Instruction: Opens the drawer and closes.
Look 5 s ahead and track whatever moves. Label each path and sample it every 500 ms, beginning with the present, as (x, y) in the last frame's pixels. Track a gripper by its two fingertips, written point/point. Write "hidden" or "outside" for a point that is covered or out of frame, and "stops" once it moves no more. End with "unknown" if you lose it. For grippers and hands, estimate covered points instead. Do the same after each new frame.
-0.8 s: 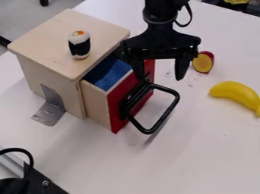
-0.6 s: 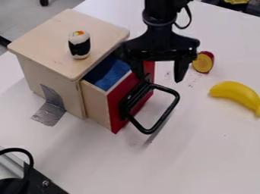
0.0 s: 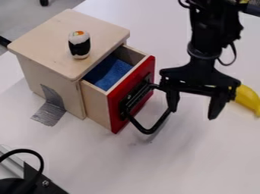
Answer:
red-fronted wooden drawer with black handle: (115, 86) (115, 86) (115, 86) (116, 86) (104, 79) (97, 75) (89, 72) (89, 71) (87, 72) (91, 75) (100, 79)
black robot gripper: (173, 112)/(211, 119) (157, 118)/(190, 132) (150, 125)/(175, 139) (157, 126)/(169, 131) (146, 111)/(156, 115) (137, 110)/(146, 114) (126, 107)/(135, 111) (128, 104)/(140, 106) (116, 108)/(142, 110) (118, 116)/(152, 123) (132, 123)/(166, 134)

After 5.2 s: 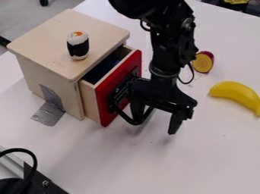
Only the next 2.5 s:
red-fronted wooden drawer with black handle: (104, 80) (104, 80) (94, 75) (88, 72) (99, 76) (105, 79)
black robot gripper: (137, 123)/(171, 134) (132, 109)/(165, 121) (114, 98)/(148, 108) (105, 93)/(139, 101) (138, 98)/(171, 112) (151, 93)/(187, 108)

